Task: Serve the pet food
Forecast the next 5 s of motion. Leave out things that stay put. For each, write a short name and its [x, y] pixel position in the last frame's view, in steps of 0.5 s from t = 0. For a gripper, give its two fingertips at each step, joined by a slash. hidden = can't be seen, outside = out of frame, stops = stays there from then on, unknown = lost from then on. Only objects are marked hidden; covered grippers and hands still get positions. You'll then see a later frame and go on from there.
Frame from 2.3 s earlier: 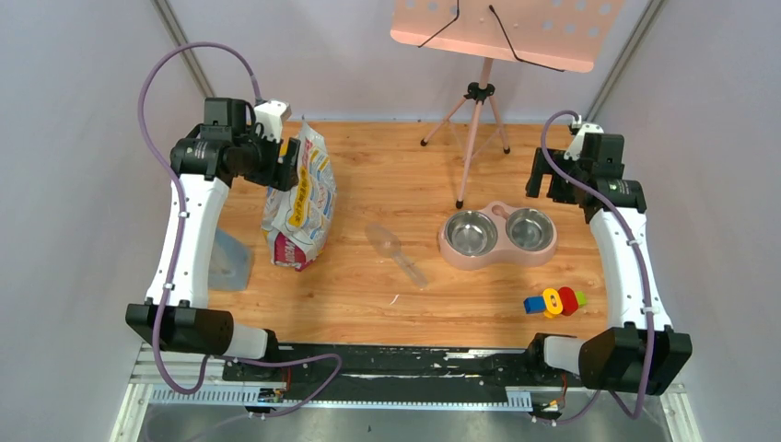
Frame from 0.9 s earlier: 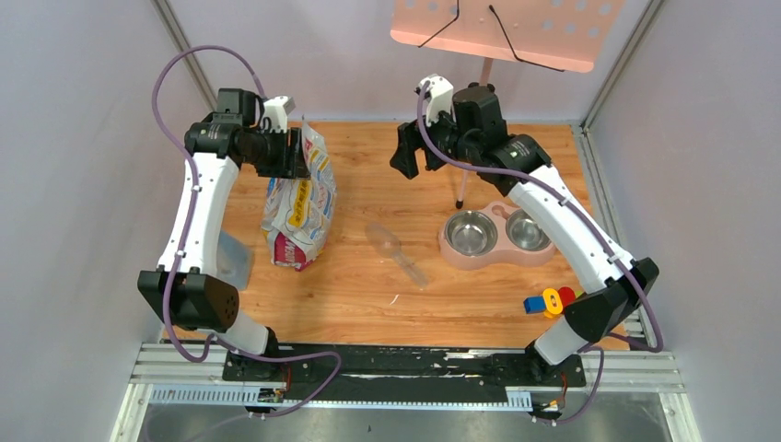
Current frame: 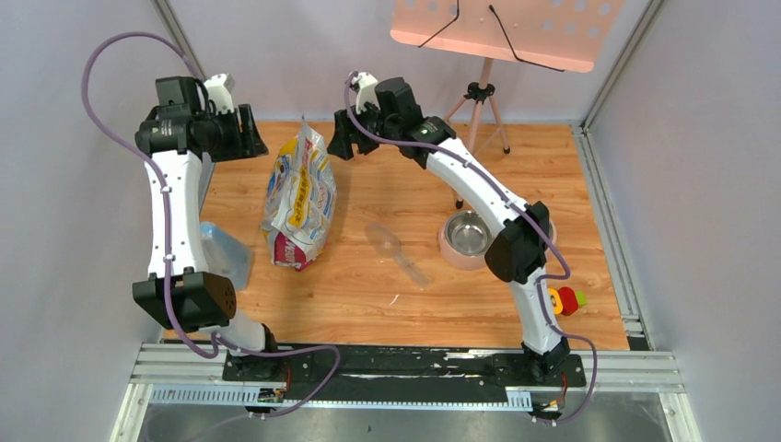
robot's left gripper: [245, 154]/[266, 151] [268, 194]/[281, 188] [255, 172]/[270, 167] [276, 130]/[286, 129] [292, 147]/[300, 146] [295, 157]/[300, 157] [294, 159]/[299, 159] [296, 161]/[298, 161] [300, 162]/[300, 162] stops
robot's right gripper: [331, 149]/[350, 139] [340, 194]/[352, 184] [344, 170]/[358, 160] [337, 139]/[353, 131] [343, 153]/[359, 142] [340, 158]/[355, 147] [338, 163]/[354, 151] [337, 166]/[355, 153] [306, 158]/[324, 152] [301, 163]/[315, 162] [305, 154]/[316, 155]

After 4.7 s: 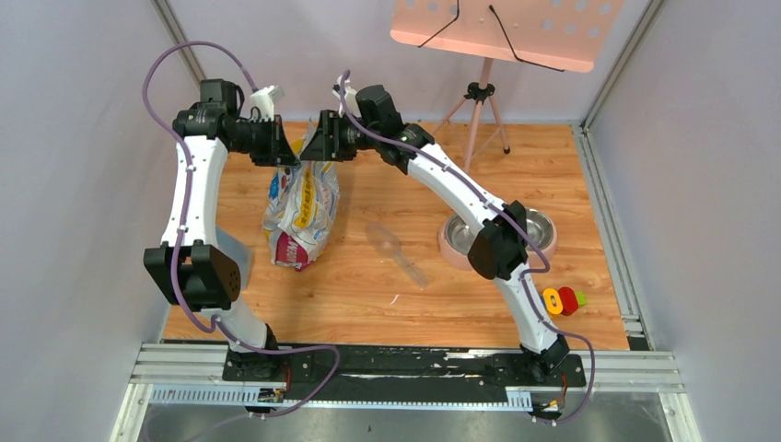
robot's left gripper: [301, 165]/[301, 165] [302, 165]/[302, 165] [303, 164]/[303, 164] [303, 166]/[303, 166] [299, 169]/[299, 169] [271, 157]/[271, 157] [237, 105]/[248, 108] [280, 162]/[300, 164] [282, 191]/[292, 191] [286, 191]/[299, 191] [298, 188]/[298, 188]
robot's right gripper: [303, 156]/[316, 157] [303, 153]/[316, 155] [305, 155]/[312, 156] [304, 159]/[310, 160] [307, 163]/[308, 163] [322, 166]/[323, 165] [336, 152]/[337, 152] [333, 152]/[336, 151] [302, 150]/[319, 141] [298, 166]/[315, 159] [304, 168]/[320, 163]

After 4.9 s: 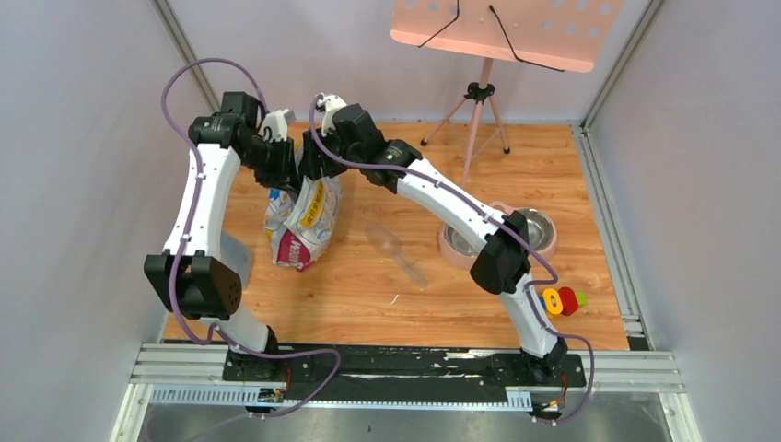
clear plastic scoop: [395, 253] [395, 253] [395, 253] [395, 253] [395, 253] [395, 253] [395, 253] [393, 221] [389, 164] [393, 147] [394, 149]
robot's left gripper: [298, 190]/[300, 189] [278, 176]/[278, 176] [274, 174]/[274, 174] [279, 154]/[295, 157] [262, 121]/[292, 128] [259, 113]/[291, 120] [261, 118]/[293, 126] [259, 111]/[290, 120] [301, 91]/[327, 113] [343, 116]/[353, 151] [368, 124]/[373, 146]
robot's right gripper: [303, 168]/[319, 162] [319, 166]/[335, 161] [323, 154]/[340, 147] [333, 153]/[357, 137] [392, 224]/[408, 209] [396, 270]/[410, 252] [402, 280]/[413, 267] [407, 271]/[410, 267] [402, 196]/[407, 192] [409, 180]/[410, 176] [408, 186]/[408, 182]

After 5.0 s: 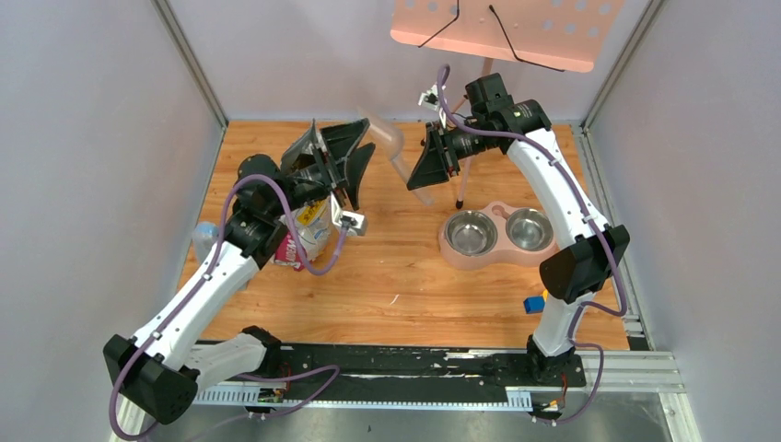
clear plastic scoop: [394, 149] [394, 155] [392, 158] [408, 137] [400, 145] [401, 150] [402, 154] [395, 143] [385, 128] [353, 139] [334, 152]
robot's left gripper: [370, 125]/[375, 146] [390, 135]/[390, 145] [383, 136]/[383, 136] [377, 110]/[377, 110] [391, 138]/[391, 138] [395, 142]/[395, 142] [396, 145]/[396, 145] [378, 129]/[395, 153] [271, 126]/[300, 140] [272, 158]/[274, 159] [287, 161]/[287, 161]
robot's right gripper: [408, 186]/[408, 182] [407, 190]/[407, 187] [407, 188]/[410, 178] [434, 136]/[454, 115] [416, 117]/[430, 112] [414, 133]/[423, 129] [413, 137]/[420, 133] [416, 140]/[421, 138] [400, 111]/[404, 107] [358, 123]/[362, 117] [337, 135]/[341, 129]

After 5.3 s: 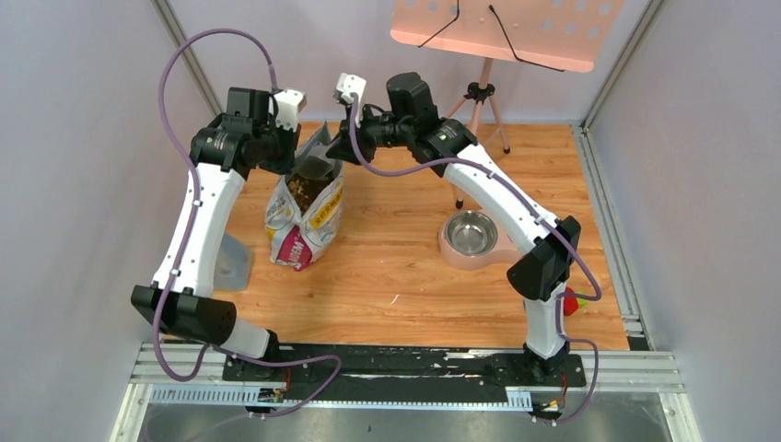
clear plastic scoop: [321, 161] [326, 173] [324, 184] [324, 186] [325, 180] [327, 175] [328, 171] [326, 171] [331, 170] [334, 172] [338, 167]
robot's left gripper: [296, 164]/[296, 164] [312, 165]/[312, 165] [313, 167]/[313, 167] [312, 166]/[312, 166] [312, 165]/[312, 165] [313, 164]/[313, 164] [306, 161]/[306, 161] stops
robot's right gripper: [328, 153]/[331, 146] [329, 169]/[331, 161] [322, 176]/[324, 168] [326, 190]/[327, 181] [327, 173]/[331, 168] [331, 168]/[335, 169] [344, 152]/[348, 156] [344, 149]/[349, 152] [351, 146]/[355, 148] [358, 148]/[360, 154] [366, 140]/[367, 146]

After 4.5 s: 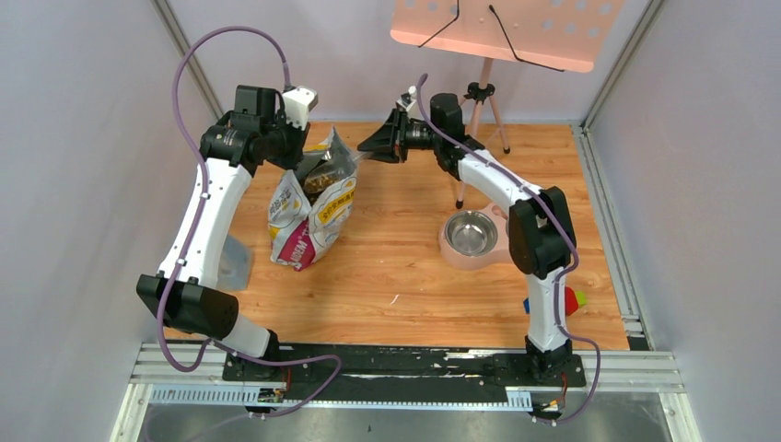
clear plastic scoop: [333, 172] [338, 168] [342, 163] [358, 156] [381, 152] [421, 165] [466, 187] [480, 199] [483, 210] [490, 220] [487, 225]
robot's right gripper: [359, 148]/[360, 153] [365, 141]/[366, 147] [371, 137]/[371, 142] [385, 131]/[385, 137] [406, 131]/[406, 136] [446, 143]/[447, 148] [494, 169]/[494, 174] [503, 184]/[504, 189] [505, 193]/[508, 197] [513, 200]/[517, 203] [510, 204]/[516, 207]

